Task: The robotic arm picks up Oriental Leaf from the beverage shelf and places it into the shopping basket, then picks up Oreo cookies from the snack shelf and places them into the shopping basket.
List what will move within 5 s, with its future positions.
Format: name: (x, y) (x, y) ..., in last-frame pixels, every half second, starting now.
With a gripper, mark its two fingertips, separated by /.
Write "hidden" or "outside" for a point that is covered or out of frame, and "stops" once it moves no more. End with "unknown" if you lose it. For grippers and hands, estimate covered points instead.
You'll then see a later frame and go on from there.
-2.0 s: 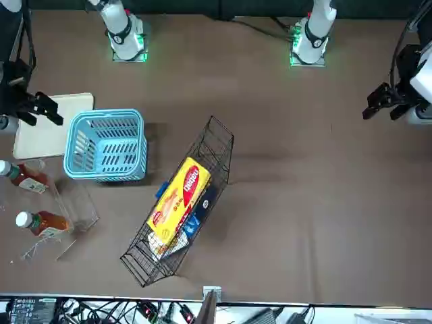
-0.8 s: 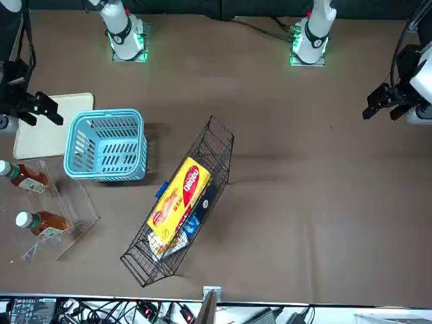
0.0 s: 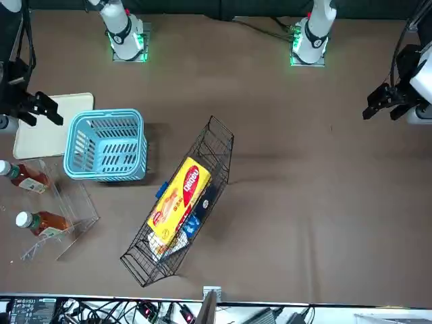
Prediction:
left gripper: (61, 123)/(34, 124) (57, 122)/(30, 126) (36, 124)/(8, 135) (16, 131)/(0, 144) outside outside (6, 152)/(0, 170) (14, 161)/(0, 179) (21, 164)/(1, 182) (26, 166)/(4, 183) (26, 167)/(6, 183)

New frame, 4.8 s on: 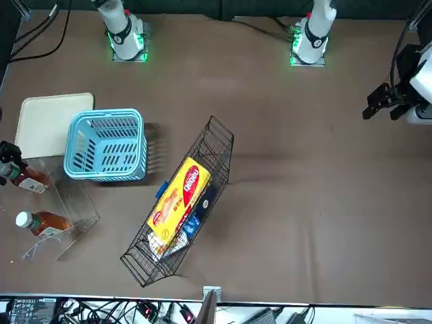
Oriental Leaf tea bottle: (25, 177) (25, 177) (23, 176) (18, 167) (13, 158) (12, 136) (33, 124) (58, 121) (76, 134) (92, 145) (101, 149)
left gripper: (27, 167)/(5, 184) (24, 168)/(8, 182) (22, 169)/(10, 181) outside outside outside (26, 111)/(13, 120) (54, 109)/(41, 116) (74, 125)/(63, 131) (92, 138)/(82, 144) (101, 143)/(91, 148)

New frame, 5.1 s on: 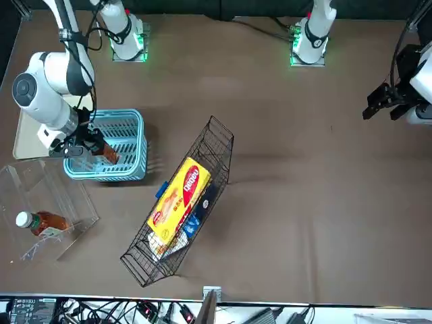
left gripper: (102, 144)/(92, 149) (104, 143)/(90, 151) (94, 145)/(75, 150) (78, 129)/(53, 131) (77, 118)/(52, 122) (85, 109)/(63, 122) (92, 109)/(75, 131) (99, 124)/(84, 150) (112, 133)/(97, 159) (127, 137)/(111, 162) (141, 140)/(125, 165)

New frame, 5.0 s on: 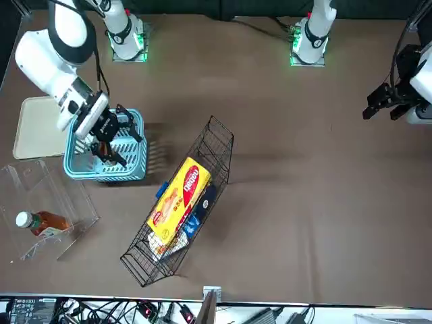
left gripper: (141, 140)/(125, 165) (151, 151)/(134, 175) (160, 163)/(144, 187) (165, 171)/(150, 196) (168, 178)/(153, 202) (169, 182)/(154, 205) (169, 183)/(155, 205) stops

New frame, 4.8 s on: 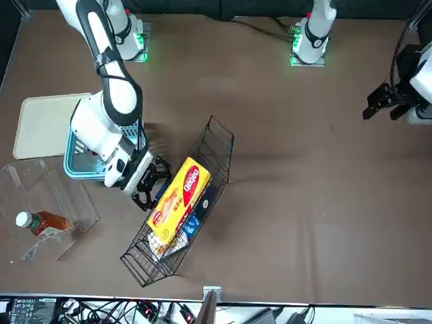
blue Oreo cookie box: (178, 209) (178, 209) (177, 210) (176, 211) (174, 212) (171, 211) (154, 194) (139, 177) (125, 166) (106, 151) (88, 136)
left gripper: (170, 186)/(157, 205) (169, 186)/(157, 204) (168, 186)/(156, 204) (167, 186)/(155, 204) (165, 185)/(152, 204) (161, 184)/(148, 203) (143, 166)/(129, 186) (128, 147)/(113, 169) (112, 136)/(96, 158) (93, 122)/(77, 142) (79, 109)/(61, 126)

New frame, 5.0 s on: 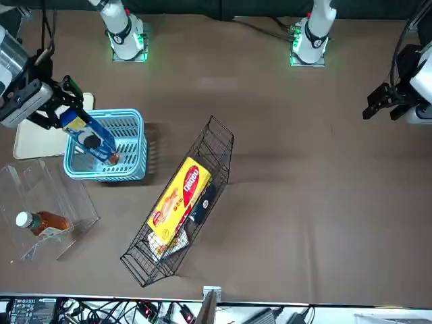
blue Oreo cookie box: (88, 136) (93, 123) (96, 120) (106, 128) (113, 136) (119, 144) (122, 148) stops
left gripper: (79, 109)/(61, 126) (90, 107)/(71, 115) (96, 108)/(77, 113) (106, 119)/(89, 124) (115, 130)/(99, 134) (122, 139)/(106, 143) (127, 145)/(111, 148) (131, 145)/(107, 150) (124, 142)/(99, 147) (115, 135)/(89, 138) (106, 128)/(79, 128)

